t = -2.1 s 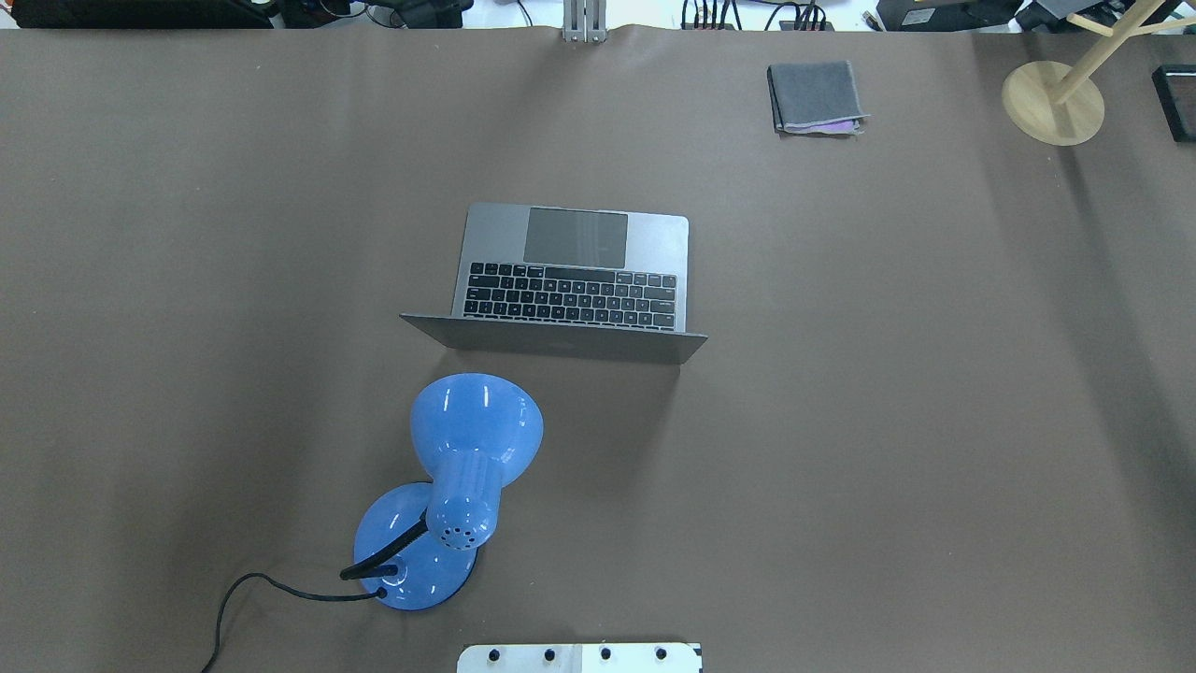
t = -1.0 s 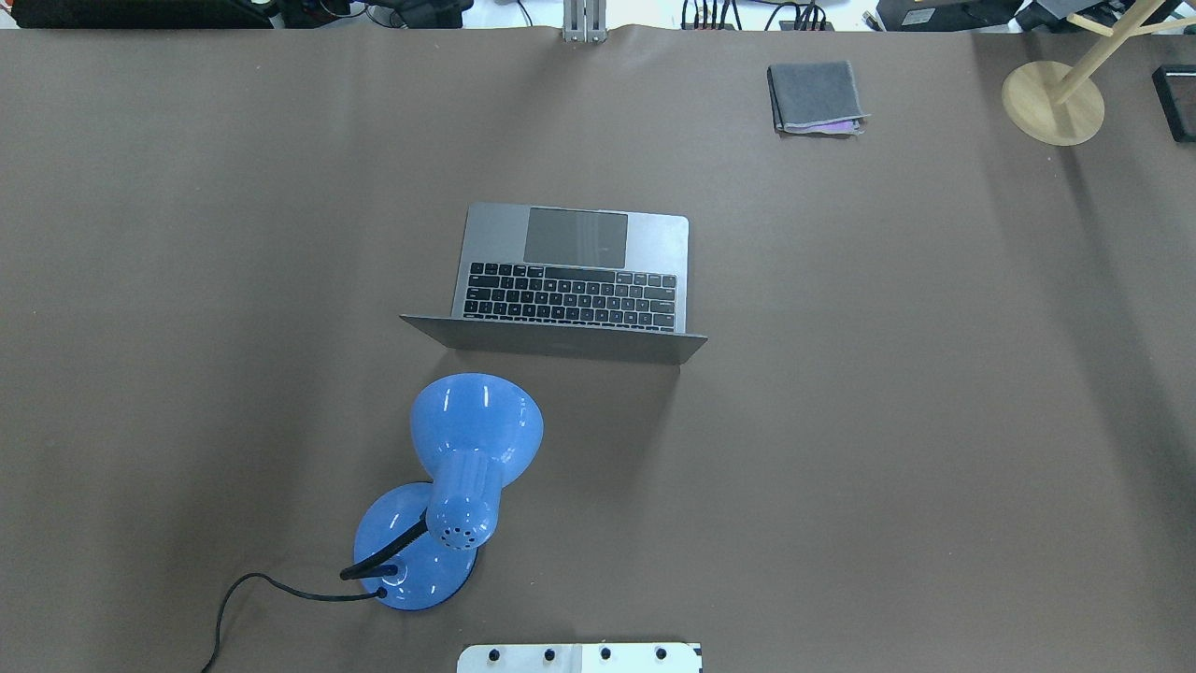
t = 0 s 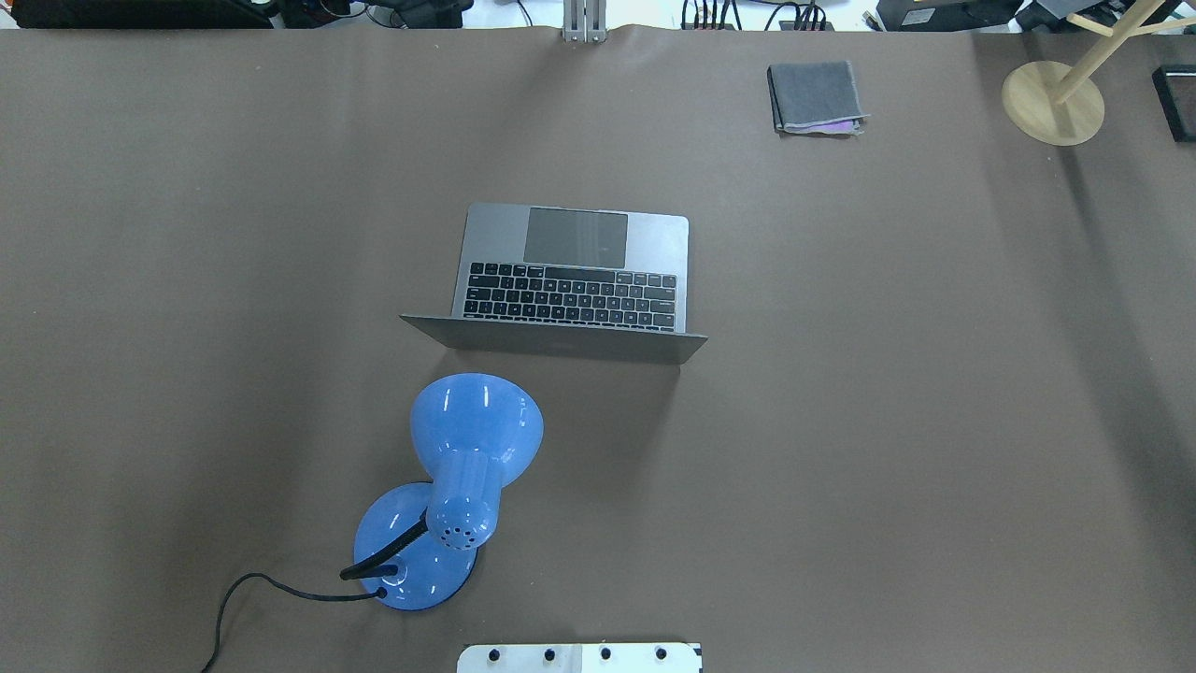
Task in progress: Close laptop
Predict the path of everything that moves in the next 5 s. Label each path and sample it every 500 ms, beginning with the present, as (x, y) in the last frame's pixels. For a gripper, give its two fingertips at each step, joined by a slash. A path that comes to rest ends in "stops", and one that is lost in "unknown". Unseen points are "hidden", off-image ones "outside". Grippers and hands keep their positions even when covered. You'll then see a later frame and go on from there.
robot's left gripper: outside outside outside (116, 251)/(116, 251) (245, 291)/(245, 291) (329, 346)/(329, 346) (362, 371)/(362, 371) (387, 371)/(387, 371) (433, 335)/(433, 335) (443, 311)/(443, 311) (441, 249)/(441, 249)
robot's right gripper: outside outside (1089, 272)/(1128, 273) (937, 324)/(937, 324) (774, 380)/(774, 380) (717, 408)/(717, 408) (682, 372)/(682, 372) (681, 347)/(681, 347) (681, 321)/(681, 321) (683, 290)/(683, 290) (680, 245)/(680, 245)

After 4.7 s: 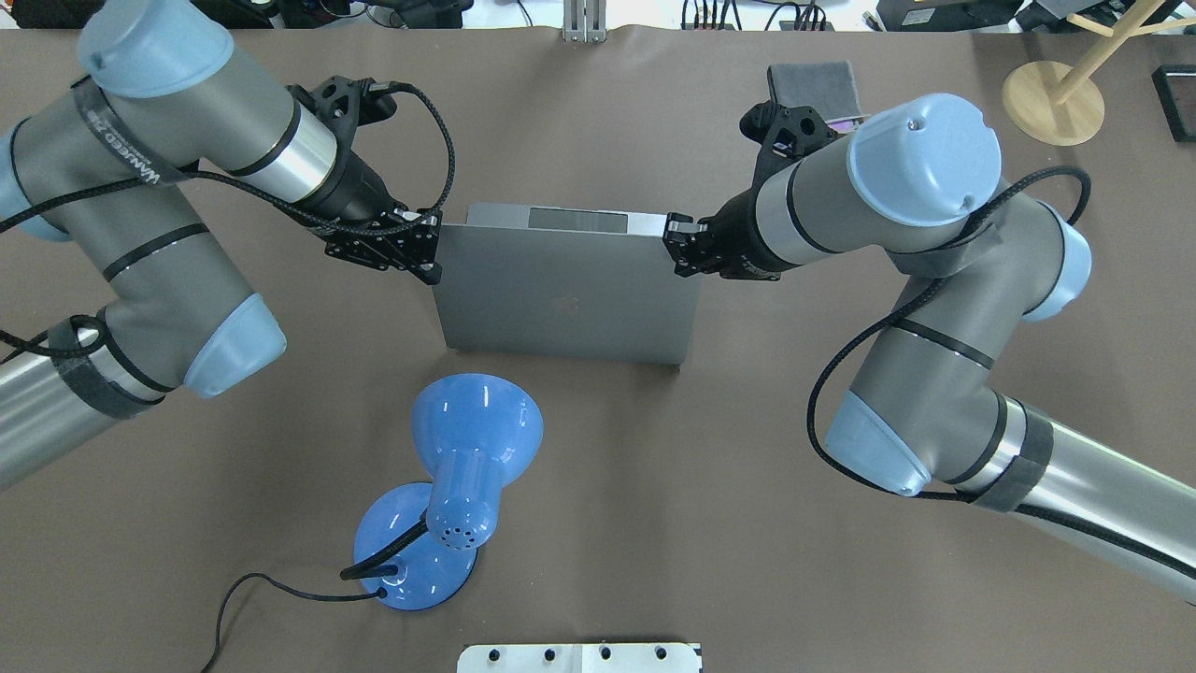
robot's left gripper: (440, 283)/(440, 283) (448, 226)/(448, 226) (465, 195)/(465, 195) (476, 192)/(476, 192) (486, 198)/(486, 198) (407, 163)/(421, 163) (102, 143)/(166, 162) outside outside outside outside
robot's right gripper: (682, 269)/(682, 269) (676, 230)/(676, 230) (669, 209)/(669, 209) (664, 206)/(664, 206) (664, 203)/(664, 203) (736, 151)/(750, 157) (974, 177)/(1033, 186) outside outside stops

